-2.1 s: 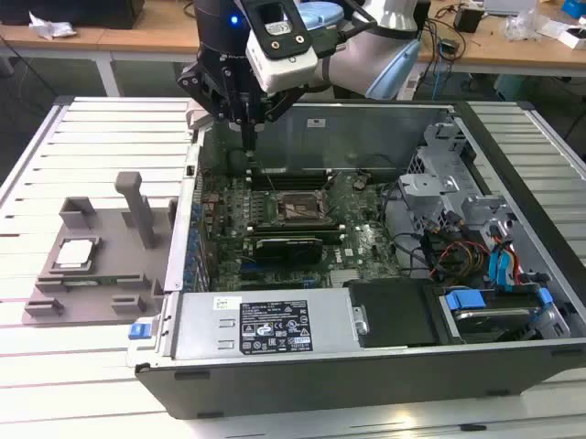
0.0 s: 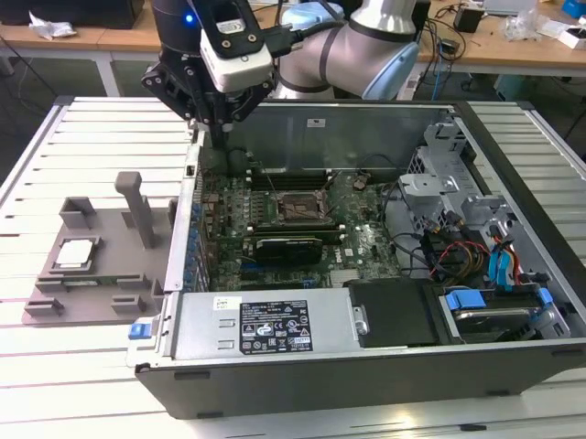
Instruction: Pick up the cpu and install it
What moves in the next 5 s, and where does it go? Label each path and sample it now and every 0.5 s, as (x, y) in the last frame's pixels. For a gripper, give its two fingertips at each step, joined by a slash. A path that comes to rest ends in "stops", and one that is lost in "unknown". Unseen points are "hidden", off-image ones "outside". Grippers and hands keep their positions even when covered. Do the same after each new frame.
gripper: (224, 151)/(223, 151) (216, 151)/(215, 151) (208, 151)/(208, 151) (201, 151)/(201, 151) (193, 151)/(192, 151) (187, 151)/(186, 151) (180, 151)/(179, 151) (174, 151)/(174, 151) (169, 151)/(169, 151) (165, 151)/(165, 151) (163, 151)/(162, 151)

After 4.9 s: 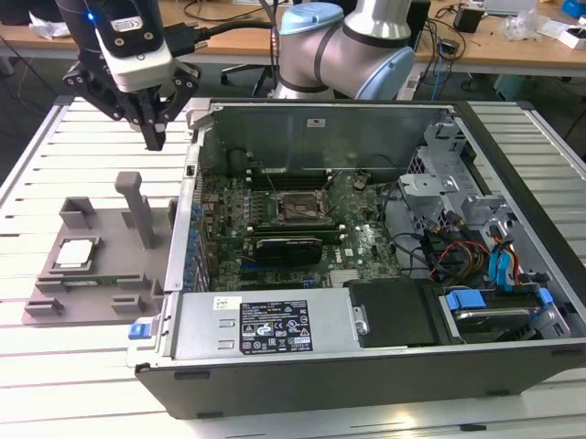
gripper: (163, 151)/(163, 151) (160, 151)/(160, 151) (157, 151)/(157, 151) (151, 151)/(150, 151) (143, 151)/(142, 151) (132, 151)/(132, 151) (122, 151)/(122, 151) (113, 152)/(113, 152) (107, 152)/(107, 152) (99, 152)/(99, 152) (91, 152)/(90, 152)

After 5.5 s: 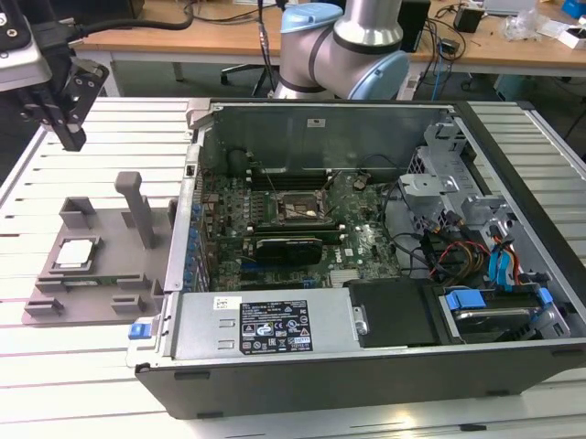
gripper: (83, 152)/(82, 152) (76, 152)/(75, 152) (68, 152)/(67, 152) (59, 152)/(58, 152) (49, 152)/(48, 152) (41, 152)/(40, 152) (33, 152)/(32, 152) (25, 152)/(25, 152) (17, 152)/(16, 152) (11, 152)/(10, 152) (6, 152)/(6, 152)

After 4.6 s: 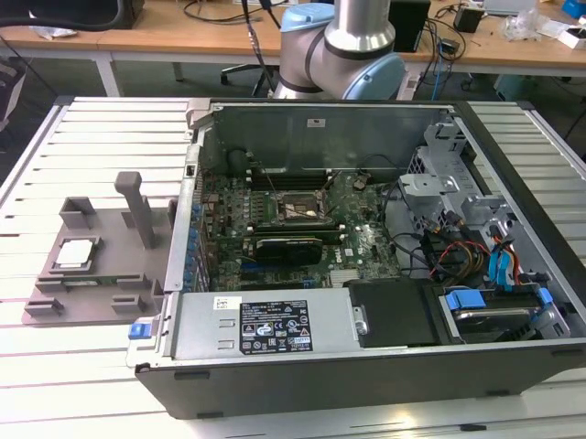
gripper: (9, 152)/(9, 152) (6, 152)/(6, 152) (6, 152)/(5, 152) (6, 152)/(5, 152) (17, 153)/outside (28, 151)/outside (26, 156)/outside (28, 158)/outside (30, 161)/outside (32, 165)/outside (34, 167)/outside

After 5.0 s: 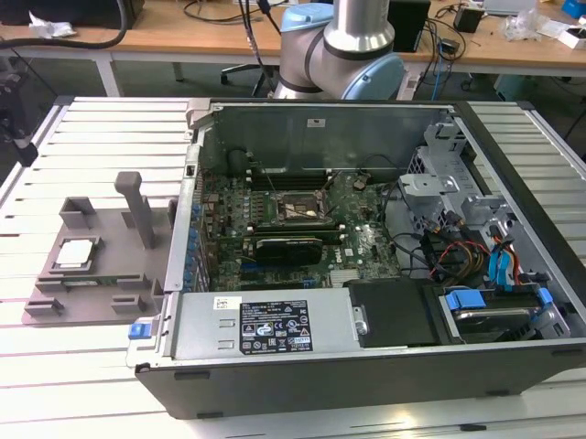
gripper: (34, 167)/outside (35, 169)/outside (35, 170)/outside (37, 172)/outside (38, 174)/outside (39, 175)/outside (39, 176)/outside (40, 178)/outside stops

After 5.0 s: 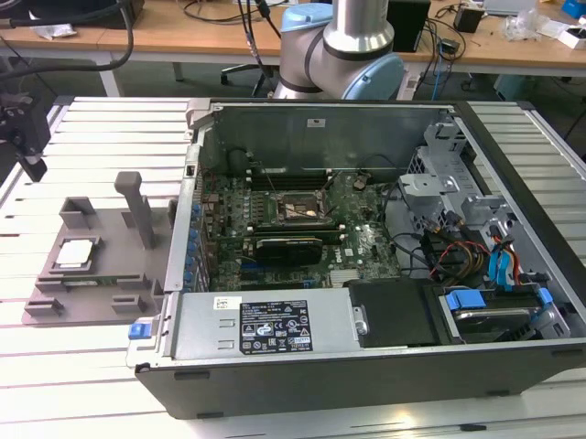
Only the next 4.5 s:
gripper: (42, 181)/outside (43, 183)/outside (44, 184)/outside (45, 185)/outside (46, 186)/(0, 186) (46, 187)/(1, 187) (47, 189)/(2, 188) (47, 190)/(2, 189) stops

